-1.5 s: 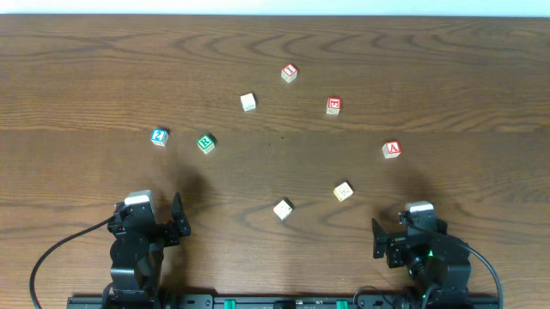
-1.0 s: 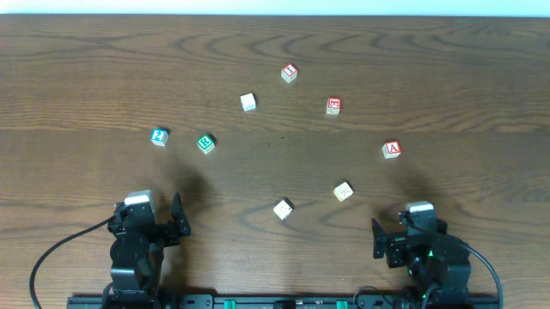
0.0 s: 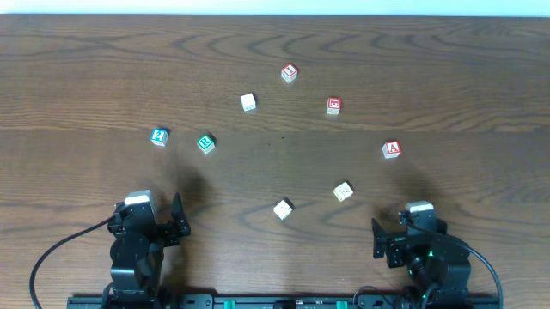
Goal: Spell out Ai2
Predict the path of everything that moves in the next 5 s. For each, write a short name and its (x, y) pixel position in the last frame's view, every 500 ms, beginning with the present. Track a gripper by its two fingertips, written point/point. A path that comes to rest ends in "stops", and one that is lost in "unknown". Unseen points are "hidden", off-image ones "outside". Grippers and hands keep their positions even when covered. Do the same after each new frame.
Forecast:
right gripper: (374, 219)/(405, 216) (372, 200)/(403, 196) (370, 181)/(400, 175) (307, 119)/(337, 104) (260, 69)/(289, 58) (281, 60)/(307, 50) (287, 75)/(310, 62) (277, 88)/(300, 72) (278, 84)/(298, 69) (282, 80)/(296, 68) (283, 79)/(296, 69)

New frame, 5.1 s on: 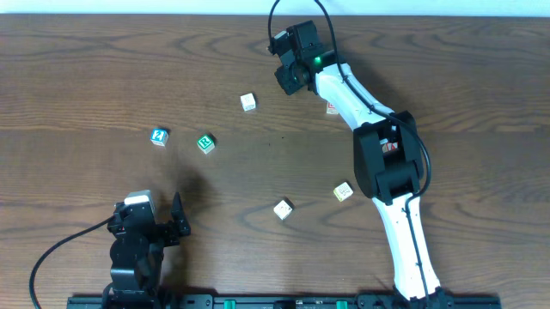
red letter I block: hidden hidden (273, 131) hidden hidden hidden hidden (287, 138) stops
right gripper: (283, 79)/(296, 69) (270, 106)/(286, 99) (264, 131)/(281, 127) (272, 140)/(290, 136) (276, 139)/(293, 137) (276, 138)/(295, 137) (275, 139)/(298, 138) (286, 129)/(310, 129) (350, 113)/(375, 113) (377, 139)/(402, 139) (379, 149)/(405, 148)

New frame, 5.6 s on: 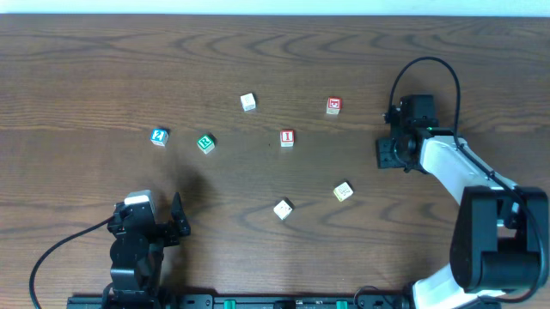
right gripper: (381, 153)/(401, 150) (382, 151)/(400, 149) (382, 150)/(399, 148) (335, 105)/(352, 102) (253, 138)/(270, 134) (251, 137)/(268, 134) (255, 143)/(273, 139) (259, 143)/(277, 140) (255, 142)/(278, 138) (247, 135)/(270, 131) (244, 100)/(267, 95)

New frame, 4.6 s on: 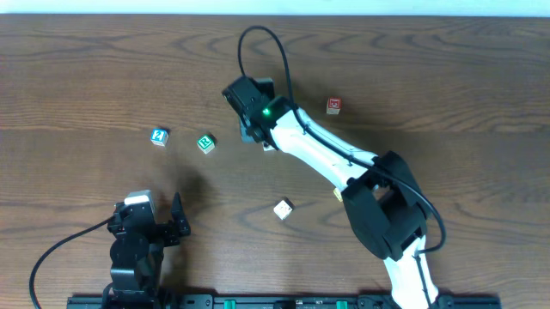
left gripper: (177, 193)/(146, 195) (177, 193)/(146, 195) (177, 193)/(146, 195) (179, 186)/(144, 192) (178, 175)/(139, 184) (162, 147)/(125, 150) (158, 116)/(123, 114) (168, 120)/(136, 115) (171, 127)/(140, 121) (175, 135)/(143, 128) (171, 137)/(146, 130)
right gripper: (246, 134)/(269, 130) (243, 92)/(266, 86) (345, 59)/(370, 56) (351, 52)/(373, 49) (355, 46)/(376, 43) (354, 46)/(375, 44) stops

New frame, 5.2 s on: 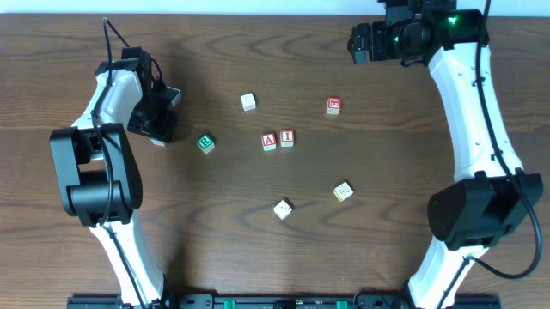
blue number 2 block: (160, 136) (160, 136) (158, 136) hidden hidden hidden hidden hidden hidden hidden (305, 140)
left gripper: (169, 136)/(148, 130) (167, 136)/(150, 132) (166, 135)/(150, 132) (224, 88)/(207, 85) (294, 108)/(278, 103) (323, 131)/(307, 128) (319, 138)/(303, 136) (316, 140)/(300, 137) (315, 141)/(298, 138) (318, 140)/(295, 137) (307, 125)/(283, 122)
right gripper: (352, 48)/(373, 46) (353, 45)/(374, 43) (357, 39)/(377, 38) (400, 34)/(422, 33) (450, 42)/(473, 46) (470, 50)/(494, 55) (470, 52)/(493, 57) (470, 52)/(493, 57) (470, 52)/(493, 57) (470, 52)/(493, 57) (459, 53)/(481, 57)

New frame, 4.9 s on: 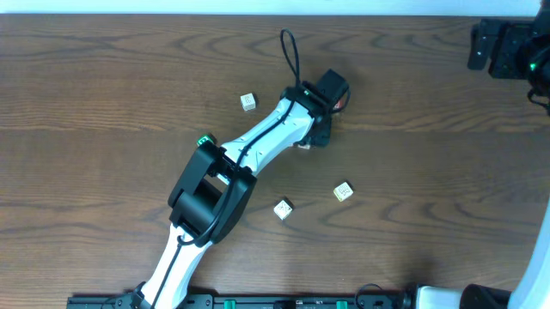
left gripper: (320, 138)/(296, 135) (255, 72)/(230, 70) (202, 84)/(183, 87) (230, 123)/(222, 126) (250, 145)/(247, 148) (255, 142)/(253, 145) (260, 139)/(259, 142) stops
right gripper: (470, 52)/(493, 57) (415, 58)/(430, 59) (366, 93)/(371, 93) (340, 121)/(343, 122) (324, 138)/(326, 140) (322, 139)/(323, 141) (319, 140)/(321, 141) (315, 138)/(317, 140) (313, 137)/(315, 140) (311, 137)/(312, 140) (308, 138)/(309, 141)

